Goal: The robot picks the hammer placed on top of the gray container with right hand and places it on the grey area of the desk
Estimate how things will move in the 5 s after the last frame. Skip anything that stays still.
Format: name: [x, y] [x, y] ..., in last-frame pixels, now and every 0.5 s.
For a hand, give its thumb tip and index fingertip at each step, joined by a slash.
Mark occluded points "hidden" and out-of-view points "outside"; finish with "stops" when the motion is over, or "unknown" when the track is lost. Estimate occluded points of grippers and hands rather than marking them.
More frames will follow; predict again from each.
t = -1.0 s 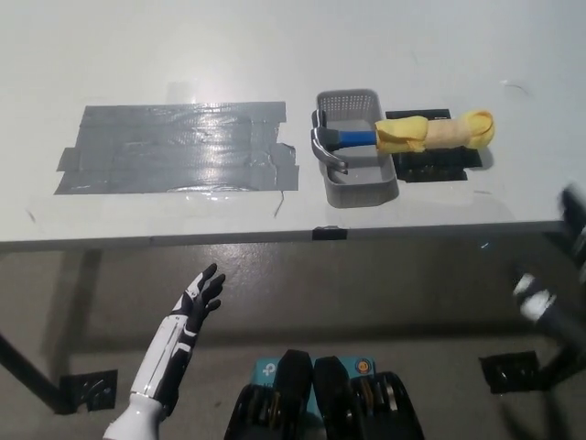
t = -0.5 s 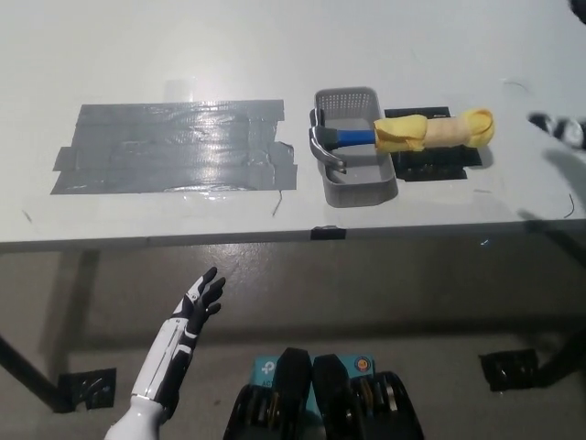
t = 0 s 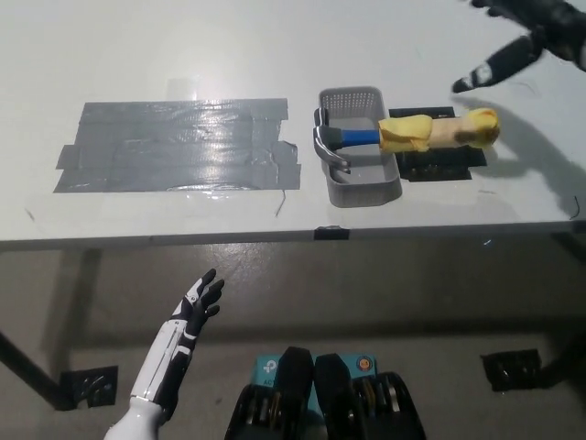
hammer with yellow-wrapped blue handle: [406, 137] [406, 137] [406, 137] [406, 137] [406, 137] [406, 137] [406, 137] [405, 135] [404, 129] [401, 101] [384, 18]
right robot hand: [453, 89]/[461, 0] [420, 113]/[393, 48] [417, 140]/[388, 75] [434, 145]/[403, 84] [435, 161]/[404, 108] [421, 164]/[394, 114] [417, 177]/[395, 117] [416, 177]/[400, 119] [405, 165]/[402, 114] [404, 135]/[398, 88] [388, 51]/[385, 15]

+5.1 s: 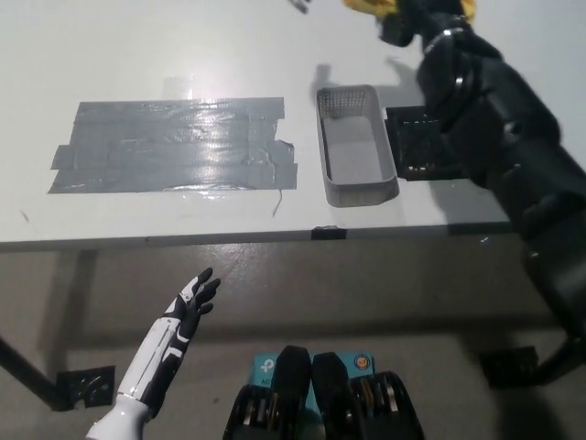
hammer with yellow-wrapped blue handle: [381, 1] [240, 52] [190, 99] [221, 154] [235, 175] [239, 188] stops
left robot hand: [190, 316]/[211, 269] [192, 315]/[213, 266] [199, 315]/[219, 267] [213, 311]/[230, 264] [224, 309]/[238, 259] [231, 307]/[241, 255] [236, 302]/[244, 249] [233, 269]/[250, 225] [232, 270]/[250, 228] [219, 282]/[237, 243] [200, 297]/[218, 258]
right robot hand: [385, 35]/[383, 0] [263, 91]/[237, 27] [215, 131]/[196, 77] [241, 185]/[227, 135] [253, 201]/[238, 149] [242, 173]/[231, 110] [195, 41]/[229, 0] outside outside [445, 241]/[495, 149] [432, 335]/[483, 238]

